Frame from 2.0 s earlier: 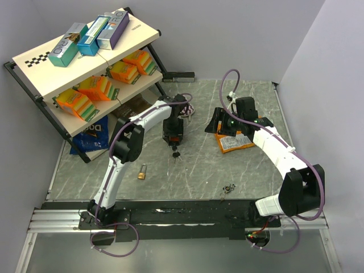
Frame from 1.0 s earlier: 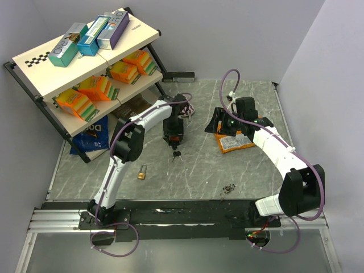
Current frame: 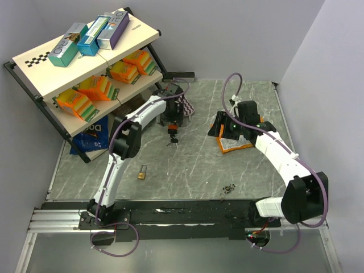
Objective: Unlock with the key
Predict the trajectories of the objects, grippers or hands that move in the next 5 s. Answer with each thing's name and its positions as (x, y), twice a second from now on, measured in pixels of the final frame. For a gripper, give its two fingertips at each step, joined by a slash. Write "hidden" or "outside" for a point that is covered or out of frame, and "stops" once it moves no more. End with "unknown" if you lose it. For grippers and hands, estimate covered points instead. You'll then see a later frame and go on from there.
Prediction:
key ring with small charm: (228, 189) (228, 189) (228, 189) (228, 189) (228, 189) (227, 183) (220, 161) (209, 130) (210, 116) (212, 112) (212, 112)
robot's left gripper: (163, 126)/(178, 126) (167, 123)/(184, 125) (153, 129)/(170, 130) (156, 125)/(173, 127) (160, 125)/(176, 127) (160, 123)/(176, 126) (164, 118)/(179, 121) (170, 113)/(182, 116) (195, 120)/(203, 126) (206, 120)/(214, 127) (209, 120)/(216, 126)
robot's right gripper: (209, 133)/(221, 136) (217, 150)/(231, 153) (214, 179)/(227, 183) (219, 187)/(232, 193) (221, 188)/(233, 193) (225, 190)/(230, 192) (216, 157)/(221, 158) (205, 124)/(210, 125) (205, 114)/(210, 115) stops

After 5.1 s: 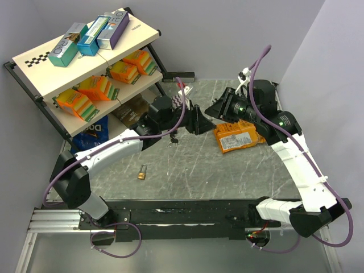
key ring with small charm: (212, 112) (212, 111) (213, 112) (213, 122) (203, 150) (200, 155) (200, 156) (200, 145) (199, 134) (199, 125) (199, 120)
robot's left gripper: (210, 122)/(216, 126) (211, 124)/(214, 126) (213, 125)/(213, 125) (212, 133)/(212, 133) (204, 152)/(204, 152) (200, 159)/(200, 159) (200, 159)/(200, 159) (200, 159)/(200, 159) (187, 139)/(193, 143) (188, 115)/(193, 116) (194, 116)/(197, 116)
robot's right gripper: (207, 111)/(211, 113) (207, 110)/(212, 112) (208, 109)/(213, 111) (209, 119)/(214, 120) (201, 130)/(209, 128) (199, 144)/(202, 141) (198, 149)/(199, 147) (198, 148)/(198, 148) (202, 132)/(202, 132) (201, 112)/(201, 112) (200, 109)/(200, 109)

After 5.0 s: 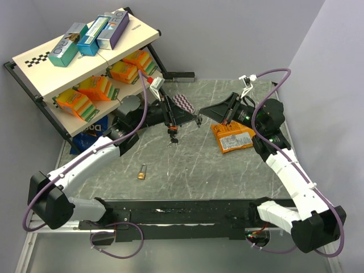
key ring with small charm: (198, 119) (196, 122) (197, 129) (190, 145) (189, 152) (188, 151) (189, 147) (189, 134) (187, 128) stops
robot's left gripper: (195, 116)/(197, 116) (197, 117)/(197, 117) (197, 124)/(197, 124) (190, 141)/(190, 141) (187, 148)/(187, 148) (188, 148)/(188, 148) (188, 146)/(189, 146) (181, 122)/(187, 125) (185, 115)/(187, 115) (190, 118)/(191, 119) (189, 117)/(190, 117)
robot's right gripper: (200, 109)/(200, 109) (199, 110)/(199, 110) (199, 117)/(200, 116) (200, 127)/(205, 123) (192, 143)/(195, 139) (191, 145)/(192, 143) (190, 143)/(190, 143) (193, 129)/(193, 129) (192, 120)/(192, 120) stops

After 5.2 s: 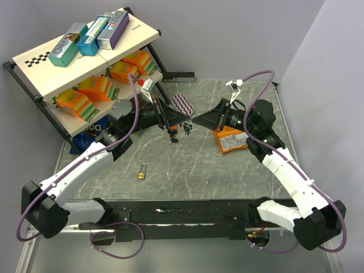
brass padlock: (142, 172) (142, 172) (142, 172) (142, 172) (142, 172) (142, 172) (142, 172) (142, 172) (140, 172) (157, 150) (176, 134)
key ring with small charm: (187, 126) (190, 129) (196, 131) (191, 136) (194, 138) (199, 134) (201, 132) (204, 130) (204, 128) (200, 133) (195, 142)
robot's left gripper: (189, 116)/(189, 116) (189, 117)/(189, 117) (193, 120)/(193, 120) (194, 124)/(194, 124) (191, 120)/(195, 122) (152, 135)/(168, 130) (136, 167)/(155, 165) (135, 175)/(149, 174) (137, 175)/(143, 175) (156, 157)/(159, 156) (181, 129)/(184, 126)
robot's right gripper: (193, 118)/(193, 118) (194, 119)/(196, 118) (196, 122)/(200, 118) (195, 127)/(196, 125) (196, 127)/(196, 127) (204, 120)/(204, 120) (205, 122)/(205, 122) (206, 121)/(206, 121) (206, 121)/(206, 121) (205, 124)/(205, 124) (195, 135)/(195, 135)

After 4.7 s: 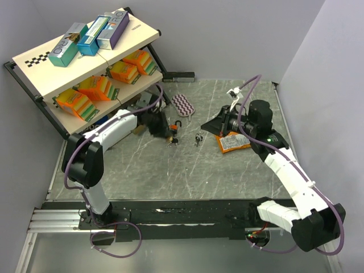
brass padlock: (168, 136) (180, 133) (186, 129) (187, 131) (188, 131) (188, 131) (189, 131) (189, 131) (189, 129) (189, 125) (190, 121)
key ring with small charm: (198, 136) (193, 146) (193, 143) (194, 146) (195, 144) (196, 144) (195, 143) (194, 143) (194, 140) (194, 136) (194, 131)
robot's left gripper: (168, 137)/(172, 136) (182, 133)/(184, 130) (188, 128)/(190, 125) (188, 131)/(190, 127) (189, 131)/(191, 127) (189, 131)/(191, 127) (190, 132)/(192, 128) (190, 132)/(192, 128) (191, 131)/(192, 127) (191, 127)/(193, 123) (193, 120)/(195, 117)
robot's right gripper: (201, 126)/(201, 126) (192, 137)/(192, 137) (193, 138)/(193, 138) (195, 138)/(195, 138) (195, 137)/(195, 137) (196, 137)/(196, 137) (196, 136)/(196, 136) (196, 136)/(196, 136) (194, 133)/(194, 133) (194, 129)/(194, 129) (196, 122)/(196, 122)

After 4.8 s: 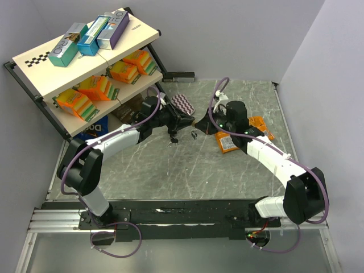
brass padlock: (190, 122) (191, 119) (191, 119) (189, 125) (187, 133) (186, 136) (185, 135) (182, 142) (169, 170) (170, 166) (173, 164)
key ring with small charm: (194, 132) (195, 129) (195, 131) (191, 141) (187, 151) (186, 155) (186, 148) (181, 152) (169, 182) (174, 180) (176, 178)
robot's left gripper: (192, 122)/(194, 119) (194, 117)/(195, 114) (195, 118)/(197, 115) (187, 126)/(189, 124) (187, 134)/(188, 133) (187, 137)/(187, 137) (185, 137)/(186, 137) (179, 141)/(182, 141) (166, 171)/(170, 170) (167, 167)/(171, 166) (170, 164)/(174, 163)
robot's right gripper: (195, 125)/(195, 125) (196, 120)/(196, 120) (194, 122)/(200, 121) (197, 119)/(205, 115) (189, 121)/(193, 118) (183, 124)/(183, 122) (183, 124)/(183, 124) (183, 130)/(183, 130) (172, 160)/(172, 160) (173, 157)/(173, 157) (177, 155)/(177, 155)

